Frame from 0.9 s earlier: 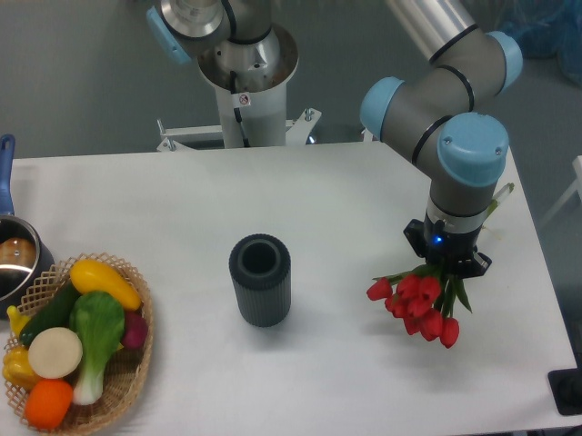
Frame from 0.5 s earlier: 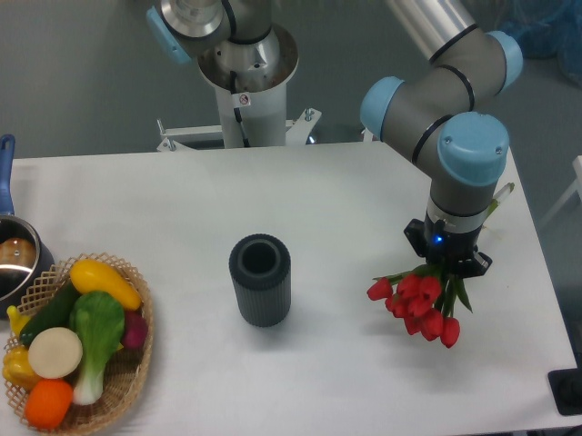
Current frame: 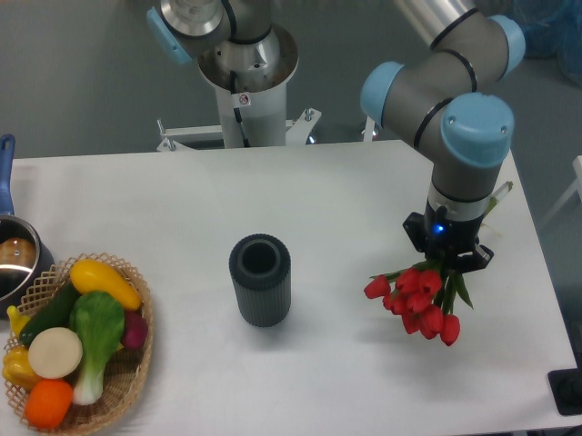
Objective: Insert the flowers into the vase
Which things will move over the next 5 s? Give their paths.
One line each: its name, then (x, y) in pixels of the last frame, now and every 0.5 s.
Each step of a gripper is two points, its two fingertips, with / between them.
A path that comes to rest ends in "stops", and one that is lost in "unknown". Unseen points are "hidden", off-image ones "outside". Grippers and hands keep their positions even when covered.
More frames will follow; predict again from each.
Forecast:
red tulip bouquet: (432, 283) (396, 290) (359, 288) (327, 278) (309, 234) (298, 192) (279, 190) (268, 196) (258, 212) (252, 222) (248, 232)
gripper: (440, 270)/(440, 270) (409, 279)/(409, 279) (361, 287)/(361, 287) (336, 283)/(333, 281) (318, 234)/(315, 232) (303, 205)/(300, 202) (282, 201)/(278, 196) (273, 206)/(269, 202) (262, 217)/(258, 213) (254, 227)/(250, 223) (254, 234)/(250, 230)

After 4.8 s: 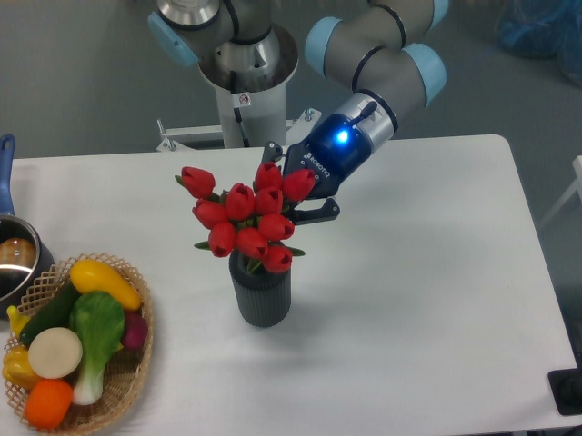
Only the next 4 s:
red tulip bouquet: (249, 228) (247, 237) (245, 244) (242, 251) stops
gripper: (253, 230)/(249, 226) (254, 240)/(250, 236) (254, 249)/(246, 241) (259, 256)/(241, 237) (267, 258)/(244, 235) (288, 259)/(258, 231) (314, 256)/(275, 224) (362, 241)/(313, 211) (419, 224)/(366, 203)

